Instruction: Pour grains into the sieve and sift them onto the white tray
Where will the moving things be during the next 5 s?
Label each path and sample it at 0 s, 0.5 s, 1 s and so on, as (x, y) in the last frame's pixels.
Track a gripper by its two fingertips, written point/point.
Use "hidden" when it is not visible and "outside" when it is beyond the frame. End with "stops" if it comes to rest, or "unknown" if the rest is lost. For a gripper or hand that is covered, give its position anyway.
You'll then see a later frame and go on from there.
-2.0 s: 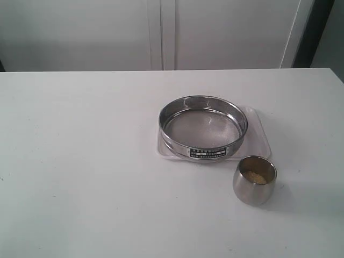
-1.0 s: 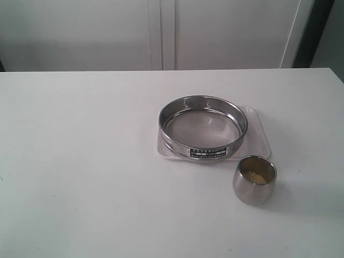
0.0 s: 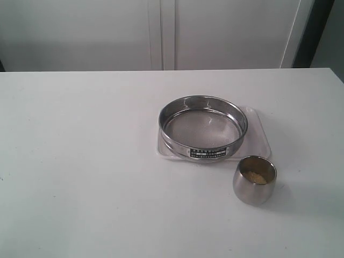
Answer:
robot's right gripper: outside outside outside outside outside outside (338, 145)/(338, 145) (306, 167)/(306, 167) (295, 184)/(295, 184) (291, 190)/(291, 190) (294, 187)/(294, 187)

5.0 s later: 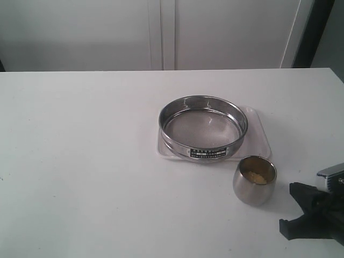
robot's right gripper: (294, 187)/(294, 187) (292, 185)/(292, 185) (292, 185)/(292, 185) (292, 185)/(292, 185) (292, 185)/(292, 185) (281, 182)/(281, 182) (263, 187)/(284, 180) (250, 193)/(295, 176) (245, 195)/(288, 176) (237, 194)/(276, 178) (229, 187)/(266, 171)

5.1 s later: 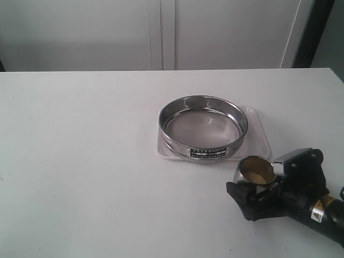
small steel cup: (255, 180) (254, 177) (255, 175) (256, 172) (263, 147) (270, 119) (271, 94) (269, 69) (261, 67) (247, 75) (241, 81)
yellow grains: (255, 180) (255, 177) (256, 176) (256, 173) (263, 151) hidden hidden hidden hidden hidden hidden
robot's right gripper: (228, 188)/(265, 172) (226, 186)/(262, 171) (231, 185)/(258, 173) (229, 186)/(256, 173) (235, 154)/(264, 141) (244, 130)/(276, 122) (243, 108)/(275, 101) (240, 85)/(272, 79) (240, 84)/(271, 76) (223, 92)/(253, 81) (220, 105)/(247, 90)

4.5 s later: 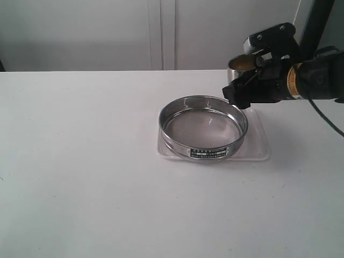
small steel cup: (247, 75) (241, 81) (235, 87) (231, 92) (229, 95) (227, 97) (226, 97) (226, 98) (225, 99) (223, 100) (222, 102)
yellow grains: hidden hidden hidden hidden hidden (217, 100) hidden hidden hidden hidden (209, 134)
robot's right gripper: (223, 92)/(253, 81) (220, 105)/(247, 90) (220, 109)/(244, 89) (224, 107)/(245, 83) (223, 112)/(238, 83) (224, 108)/(237, 78) (229, 109)/(234, 77) (236, 107)/(236, 75) (236, 112)/(231, 81) (239, 111)/(228, 82) (238, 106)/(222, 79)

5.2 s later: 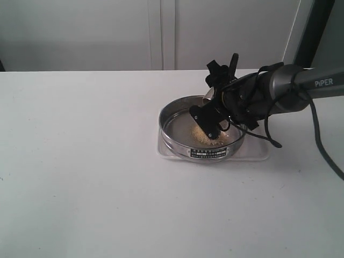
small steel cup: (222, 102) (220, 102) (219, 101) (218, 101) (218, 101) (216, 101) (215, 102) (210, 101) (205, 99) (201, 98) (196, 97)
robot's right gripper: (234, 107)/(216, 82) (234, 104)/(212, 81) (241, 95)/(219, 73) (235, 96)/(212, 74) (236, 95)/(214, 71) (234, 97)/(211, 74) (234, 96)/(209, 75) (228, 97)/(202, 77) (219, 96)/(196, 74) (215, 106)/(202, 77) (207, 116)/(207, 83)

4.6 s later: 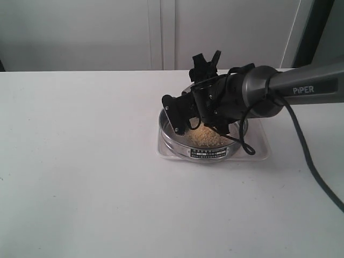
small steel cup: (200, 98) (195, 97) (190, 97) (192, 92) (207, 82) (231, 76) (261, 76) (270, 74) (275, 79) (287, 91) (298, 103)
robot's right gripper: (214, 109)/(204, 78) (206, 117)/(208, 84) (190, 120)/(203, 89) (175, 116)/(196, 90) (192, 100)/(220, 82) (214, 95)/(244, 82) (241, 88)/(275, 81) (253, 91)/(286, 86) (261, 75)/(294, 73) (282, 85)/(315, 87) (281, 107)/(312, 109)

